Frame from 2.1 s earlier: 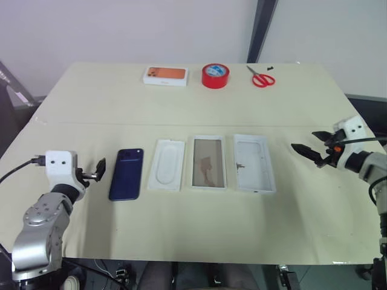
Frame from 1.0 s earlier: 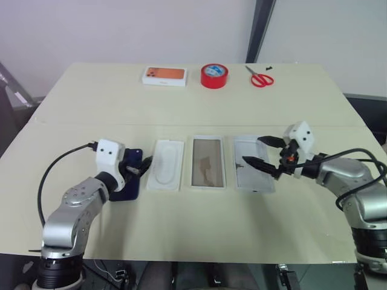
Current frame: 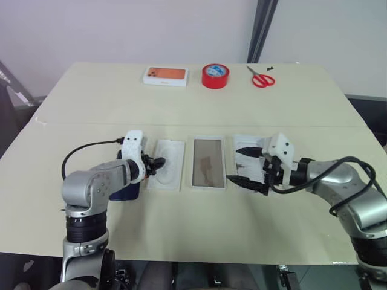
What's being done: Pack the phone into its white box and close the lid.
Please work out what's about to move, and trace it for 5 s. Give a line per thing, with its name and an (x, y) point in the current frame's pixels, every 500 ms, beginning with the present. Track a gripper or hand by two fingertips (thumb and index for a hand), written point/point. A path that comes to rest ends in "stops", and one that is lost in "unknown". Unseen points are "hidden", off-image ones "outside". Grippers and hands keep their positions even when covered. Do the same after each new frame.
white insert tray: (166, 165) (161, 154) (179, 157) (200, 163) (201, 163) (204, 163) (210, 161) stops
left gripper: (165, 160)/(154, 162) (153, 148)/(152, 152) (175, 147)/(171, 151) (200, 148)/(193, 152) (168, 147)/(149, 144) (165, 185)/(152, 167) (166, 185)/(152, 166) (164, 184)/(150, 166) (166, 184)/(151, 166) (158, 185)/(144, 168) (162, 194)/(149, 174)
right gripper: (226, 176)/(236, 150) (226, 176)/(236, 150) (226, 174)/(236, 148) (226, 173)/(236, 147) (213, 159)/(215, 150) (205, 157)/(207, 151) (208, 154)/(210, 150) (213, 172)/(215, 170) (206, 173)/(208, 169) (208, 190)/(209, 182) (209, 194)/(210, 187)

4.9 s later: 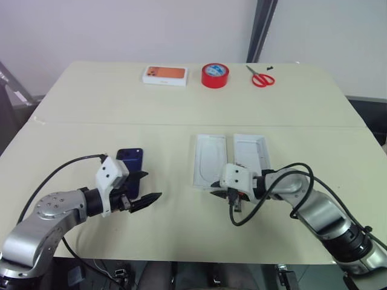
dark blue phone: (126, 174) (126, 174) (126, 174) (135, 174) (144, 175) (150, 178) (153, 181) (156, 184) (155, 183) (153, 182) (154, 179)
white insert tray: (210, 161) (203, 170) stops
white box base: (210, 163) (203, 171) stops
left gripper: (162, 193)/(149, 173) (163, 195)/(149, 175) (141, 166)/(120, 154) (148, 164)/(135, 161) (155, 162)/(151, 168) (160, 167)/(155, 172) (162, 173)/(157, 177) (163, 179)/(158, 182) (161, 178)/(157, 181) (159, 178)/(155, 181) (152, 176)/(150, 179)
right gripper: (210, 193)/(210, 185) (205, 199)/(206, 196) (187, 181)/(193, 158) (174, 178)/(177, 163) (161, 175)/(161, 169) (166, 178)/(166, 173) (168, 181)/(168, 175) stops

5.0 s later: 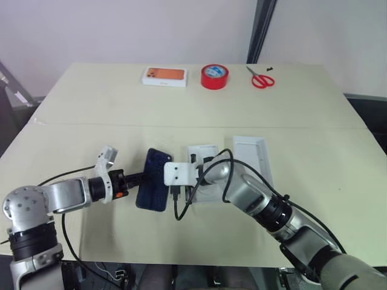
dark blue phone: (154, 179) (151, 172) (202, 165) (209, 169) (207, 170) (206, 173) (206, 173) (206, 173) (221, 176) (233, 180) (233, 181)
white box base: (205, 173) (207, 173) (207, 173) (207, 173) (207, 173) (207, 173) (207, 173) (207, 173) (222, 176) (234, 181) (234, 182)
white box lid with blue phone picture: (254, 163) (254, 163) (254, 163) (254, 163) (254, 163) (254, 163) (254, 163) (254, 163) (264, 165) (271, 164) (271, 165)
black handheld device: hidden hidden hidden hidden (371, 67) (379, 86) hidden hidden hidden hidden hidden
left gripper: (152, 176)/(150, 179) (146, 171)/(145, 173) (196, 162)/(195, 165) (204, 166)/(203, 168) (206, 164)/(203, 168) (197, 173)/(192, 175) (163, 165)/(154, 159) (185, 173)/(184, 171) (203, 176)/(202, 173) (215, 181)/(213, 178) (214, 183)/(212, 180)
right gripper: (167, 182)/(168, 177) (170, 168)/(171, 166) (205, 164)/(205, 162) (214, 164)/(215, 162) (215, 166)/(215, 163) (215, 166)/(215, 164) (224, 164)/(226, 162) (228, 169)/(229, 166) (238, 176)/(239, 173) (249, 179)/(250, 176) (250, 179)/(253, 174)
human hand: outside outside outside outside (363, 71)/(369, 80) (375, 89)/(373, 97) (383, 134)/(379, 139) (368, 125)/(374, 133) outside outside outside

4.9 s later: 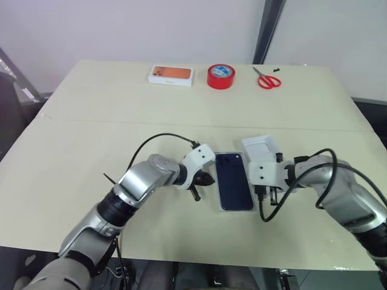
white box lid with blue phone picture: (271, 164) (271, 165) (269, 164) (238, 125) (209, 152) (199, 179) (201, 184) stops
left gripper: (215, 182)/(213, 179) (209, 186)/(208, 182) (210, 189)/(209, 184) (188, 164)/(186, 161) (182, 145)/(181, 142) (201, 153)/(200, 149) (187, 154)/(186, 151) (164, 153)/(163, 150) (161, 158)/(160, 155) (161, 160)/(159, 157) (163, 163)/(161, 160)
right gripper: (250, 179)/(251, 176) (251, 179)/(261, 165) (255, 177)/(261, 172) (237, 139)/(240, 141) (203, 157)/(207, 162) (208, 153)/(212, 157) (222, 170)/(226, 153) (218, 193)/(219, 162) (212, 194)/(209, 163) (219, 183)/(218, 167) (234, 185)/(232, 167)

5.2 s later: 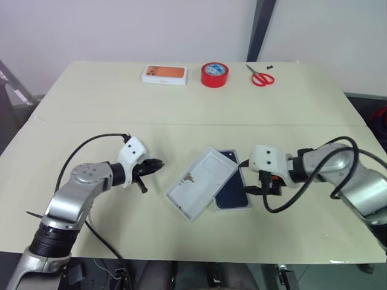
white box lid with blue phone picture: (203, 184) (200, 183) (200, 181) (212, 188) (212, 187) (212, 186) (224, 182) (242, 176) (262, 174) (275, 176) (285, 178)
left gripper: (164, 164)/(163, 161) (172, 170)/(170, 166) (180, 177)/(179, 174) (192, 184)/(191, 180) (192, 184)/(191, 180) (193, 183)/(191, 179) (195, 182)/(193, 178) (196, 179)/(195, 176) (196, 178)/(195, 175) (198, 179)/(196, 175) (200, 179)/(198, 175)
right gripper: (241, 189)/(238, 166) (232, 170)/(232, 167) (217, 161)/(218, 155) (227, 179)/(230, 156) (231, 184)/(238, 167) (230, 179)/(240, 164) (237, 170)/(245, 161) (251, 162)/(255, 160) (261, 162)/(267, 159) (258, 169)/(269, 162) (256, 176)/(272, 167)

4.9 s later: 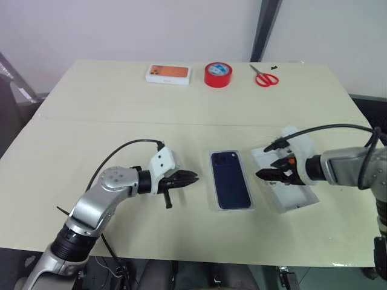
white box lid with blue phone picture: (285, 178) (253, 159) (214, 137) (200, 156) (206, 164) (212, 174) (210, 176) (216, 177) (228, 177) (233, 177) (234, 178)
left gripper: (199, 179)/(198, 175) (190, 168)/(188, 164) (178, 154)/(176, 151) (182, 149)/(180, 146) (202, 159)/(201, 156) (216, 164)/(214, 161) (202, 162)/(200, 159) (193, 175)/(192, 171) (210, 184)/(208, 180) (212, 177)/(211, 174) (209, 165)/(208, 162)
right gripper: (255, 174)/(270, 165) (235, 158)/(245, 154) (207, 135)/(212, 136) (193, 149)/(197, 153) (202, 150)/(214, 156) (238, 164)/(256, 157) (249, 163)/(260, 154) (244, 165)/(245, 163) (245, 168)/(246, 165) (250, 168)/(252, 165) (255, 168)/(257, 164)

